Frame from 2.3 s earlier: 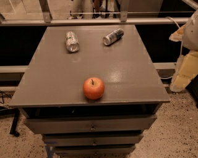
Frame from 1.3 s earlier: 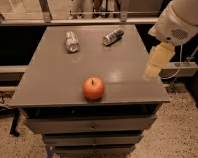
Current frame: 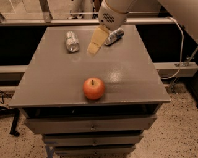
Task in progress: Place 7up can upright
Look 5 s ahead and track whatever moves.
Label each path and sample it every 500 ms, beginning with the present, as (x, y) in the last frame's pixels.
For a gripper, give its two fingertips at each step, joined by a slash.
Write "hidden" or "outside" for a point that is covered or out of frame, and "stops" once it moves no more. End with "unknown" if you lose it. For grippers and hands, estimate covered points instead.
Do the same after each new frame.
silver and green 7up can: (72, 42) (72, 42) (72, 42) (72, 42) (72, 42) (72, 42) (72, 42) (72, 41) (72, 40) (71, 39) (72, 33)
robot gripper with yellow fingers: (90, 55)/(101, 24) (81, 50)/(97, 21) (73, 43)/(94, 21) (66, 37)/(93, 22) (58, 30)/(91, 23) (55, 34)/(88, 27) (55, 38)/(86, 30) (57, 40)/(85, 32) (59, 39)/(81, 32) (62, 38)/(77, 32) (63, 32)/(77, 26)

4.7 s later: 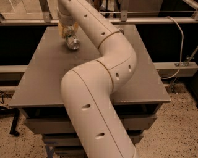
silver and green 7up can: (71, 39) (74, 30) (77, 29) (78, 33) (80, 34) (82, 35) (82, 36) (79, 39) (77, 43) (79, 47) (81, 49)
robot gripper with yellow fingers: (63, 38)/(76, 32) (65, 28)/(79, 22) (66, 26)/(78, 19) (67, 28)/(76, 21) (70, 30)/(78, 21) (74, 31)/(80, 22) (74, 32)/(80, 23) (71, 36)/(77, 25) (70, 42)/(75, 29) (73, 46)/(77, 32) (76, 48)/(79, 35)

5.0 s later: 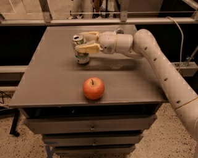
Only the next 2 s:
robot gripper with yellow fingers: (76, 48)/(79, 35) (77, 48)/(80, 35) (78, 47)/(82, 35) (83, 54)/(90, 30) (93, 54)/(102, 23)

